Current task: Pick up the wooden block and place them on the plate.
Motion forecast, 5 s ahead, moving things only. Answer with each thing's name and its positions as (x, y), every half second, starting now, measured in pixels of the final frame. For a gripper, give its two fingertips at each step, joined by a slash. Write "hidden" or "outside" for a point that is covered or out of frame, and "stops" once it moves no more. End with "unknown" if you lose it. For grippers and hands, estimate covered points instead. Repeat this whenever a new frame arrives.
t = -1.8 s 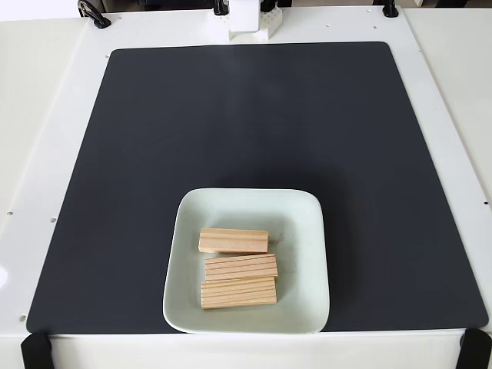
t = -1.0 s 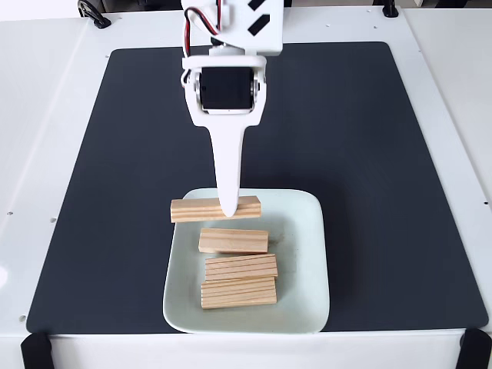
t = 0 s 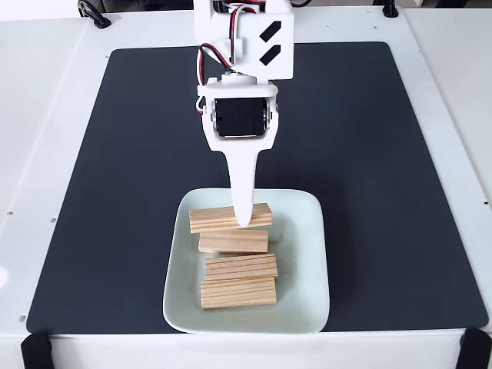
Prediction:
wooden block: (231, 218) (223, 217) (225, 242) stops
gripper: (243, 210)/(242, 219) (238, 209)/(236, 218) (237, 189)/(240, 251) (237, 191)/(242, 251) (237, 204)/(237, 206) (257, 164)/(257, 164) outside (267, 3)/(267, 3) (264, 87)/(264, 87) (232, 87)/(232, 87) (230, 86)/(230, 86)

